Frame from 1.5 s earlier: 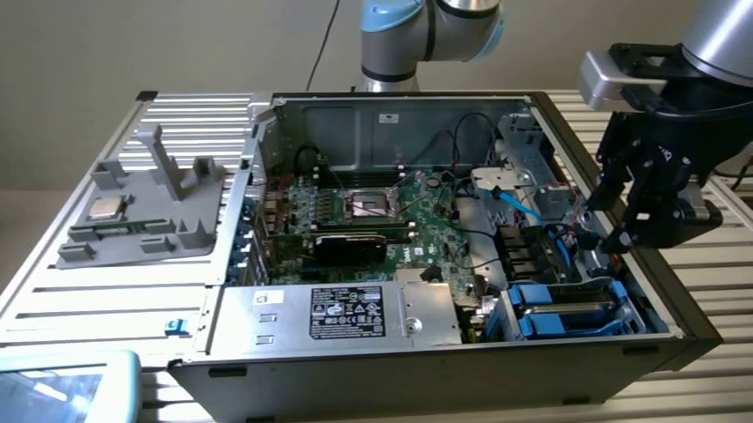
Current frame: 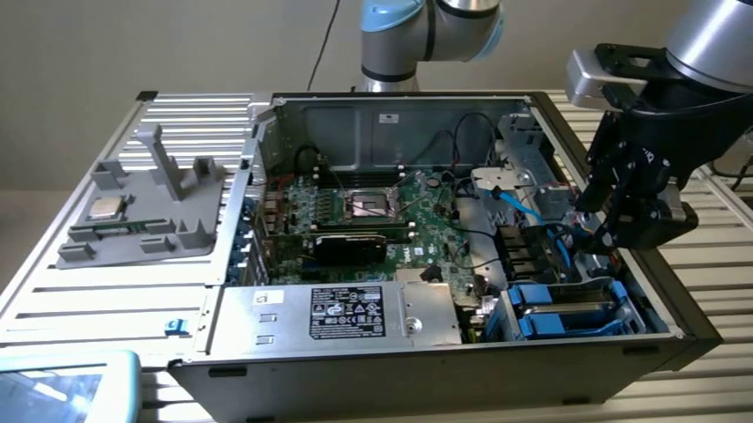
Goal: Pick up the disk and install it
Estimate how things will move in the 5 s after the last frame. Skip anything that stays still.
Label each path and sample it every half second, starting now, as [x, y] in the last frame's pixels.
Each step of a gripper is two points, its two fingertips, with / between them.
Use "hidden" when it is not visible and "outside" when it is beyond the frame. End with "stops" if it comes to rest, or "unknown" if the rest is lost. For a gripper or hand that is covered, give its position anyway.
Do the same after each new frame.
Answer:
gripper: [585, 210]/[597, 248] [582, 210]/[593, 247] [581, 210]/[591, 247] [581, 211]/[589, 248] [580, 211]/[588, 248] [580, 215]/[586, 245] [581, 223]/[584, 239] stops

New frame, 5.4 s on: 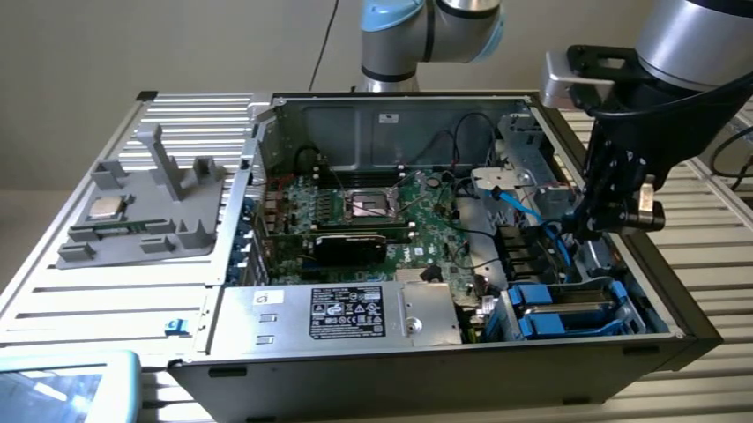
gripper: [583, 223]/[585, 234] [583, 224]/[585, 235] [582, 225]/[584, 236] [582, 225]/[584, 236] [582, 224]/[584, 237] [581, 217]/[586, 245] [578, 219]/[584, 250] [575, 220]/[580, 250] [573, 224]/[577, 247] [571, 225]/[575, 247] [566, 225]/[569, 247]

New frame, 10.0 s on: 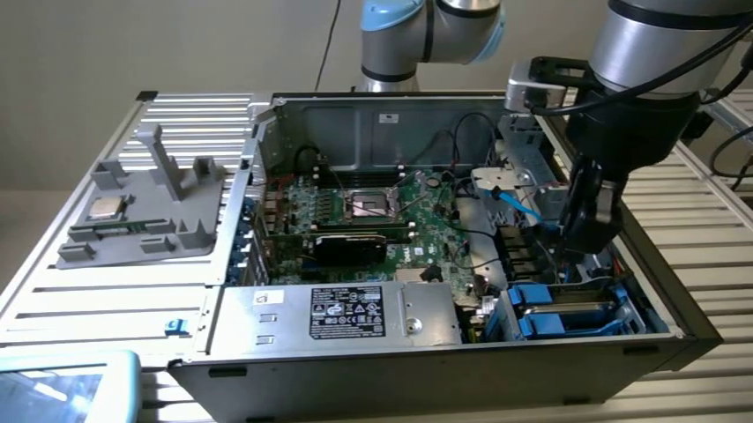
gripper: [570, 225]/[568, 256] [578, 212]/[577, 243] [589, 199]/[589, 231] [602, 199]/[602, 233] [603, 201]/[604, 236] [603, 202]/[604, 236] [603, 201]/[604, 236] [605, 204]/[605, 239] [608, 209]/[609, 245] [605, 208]/[611, 244] [602, 206]/[612, 244]

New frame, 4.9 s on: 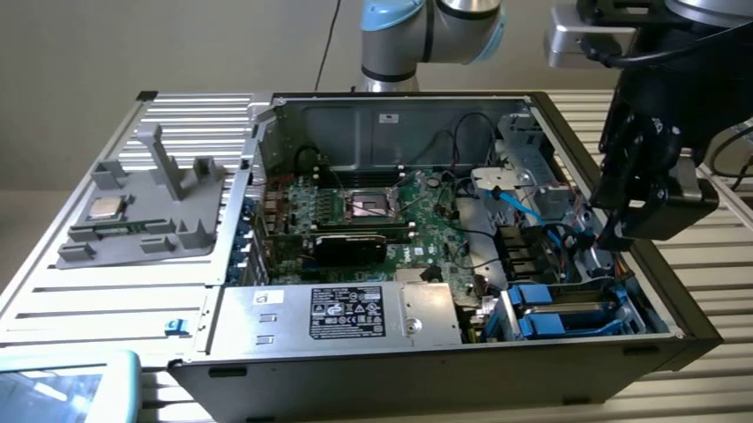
gripper: [602, 207]/[612, 244] [599, 205]/[614, 243] [595, 208]/[612, 246] [593, 216]/[611, 255] [591, 222]/[609, 261] [590, 227]/[609, 266] [588, 229]/[609, 269] [585, 229]/[609, 269] [584, 228]/[609, 267] [585, 230]/[611, 269] [591, 241]/[618, 283]

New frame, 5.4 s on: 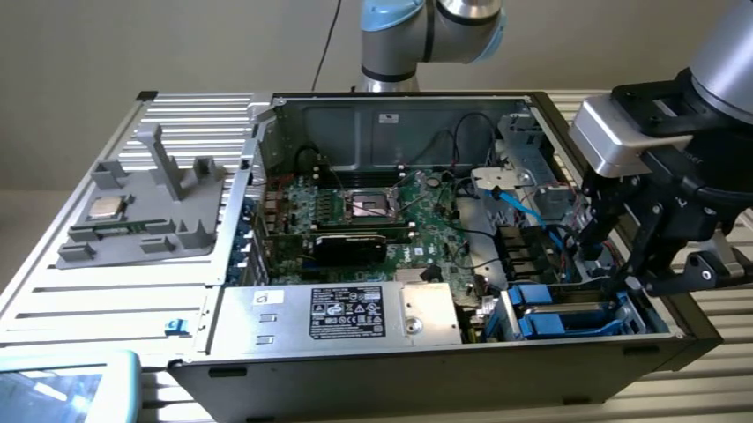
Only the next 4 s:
gripper: [590, 243]/[616, 285] [593, 247]/[619, 289] [595, 249]/[622, 292] [597, 248]/[626, 291] [600, 246]/[630, 288] [601, 245]/[631, 288] [597, 241]/[626, 283] [589, 227]/[618, 267] [606, 222]/[636, 262]

